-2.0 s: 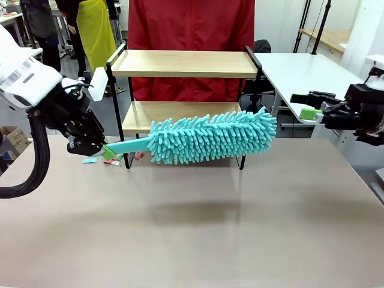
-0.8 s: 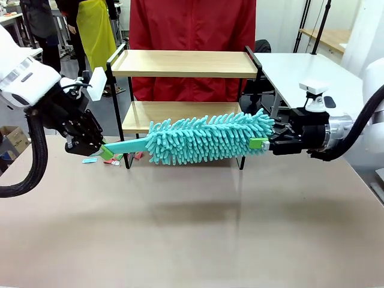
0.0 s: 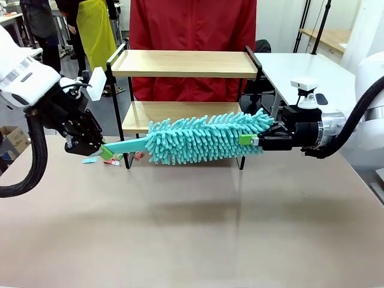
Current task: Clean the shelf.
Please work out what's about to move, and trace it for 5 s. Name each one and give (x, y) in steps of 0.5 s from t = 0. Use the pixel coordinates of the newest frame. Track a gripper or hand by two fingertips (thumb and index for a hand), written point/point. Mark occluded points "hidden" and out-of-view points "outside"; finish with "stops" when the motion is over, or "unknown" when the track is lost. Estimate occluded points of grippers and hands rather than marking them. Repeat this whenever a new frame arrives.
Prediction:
turquoise microfiber duster: (191, 140) (190, 141) (190, 143) (190, 144) (190, 144) (190, 145) (193, 122) (227, 46) (298, 13) (354, 11) (370, 38)
robot's left gripper: (110, 157)/(111, 153) (109, 157)/(110, 154) (109, 158)/(110, 155) (102, 163)/(107, 142) (75, 132)/(84, 117) (18, 100)/(32, 91) (17, 105)/(30, 95) stops
robot's right gripper: (231, 133)/(232, 135) (230, 136)/(233, 140) (231, 136)/(232, 139) (231, 137)/(233, 140) (231, 138)/(233, 140) (231, 138)/(233, 140) (233, 129)/(234, 131) (273, 51)/(275, 54) (338, 8)/(337, 9) outside outside

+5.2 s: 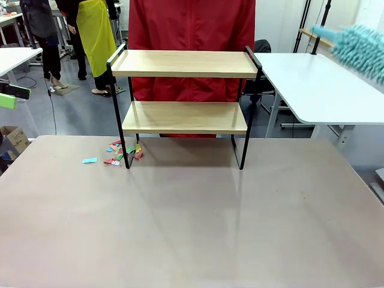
turquoise microfiber duster: (366, 55) (358, 83) (356, 89) (356, 89) (356, 89) (355, 88) (354, 87) (355, 85) (355, 87) (331, 96) (290, 107)
human hand: outside outside outside outside (318, 93)/(301, 112) (329, 73)/(313, 91) (332, 65)/(317, 82) (332, 63)/(317, 81) (332, 64)/(317, 82) (313, 76)/(300, 91) (281, 91)/(272, 102)
robot's right gripper: outside (383, 92)/(378, 92) (382, 93)/(378, 93) (382, 93)/(378, 93) (382, 93)/(378, 93) (382, 93)/(377, 93) outside/(374, 92) outside/(373, 89) outside outside outside

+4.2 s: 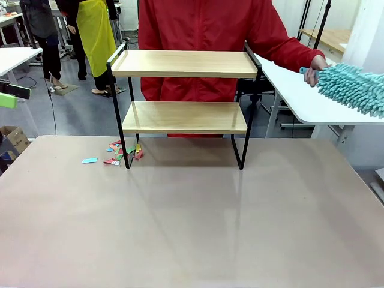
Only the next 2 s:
turquoise microfiber duster: (355, 89) (315, 100) (274, 112) (242, 121) hidden
human hand: (332, 67)/(317, 84) (300, 82)/(289, 95) (268, 97)/(261, 107) (242, 110)/(239, 116) outside

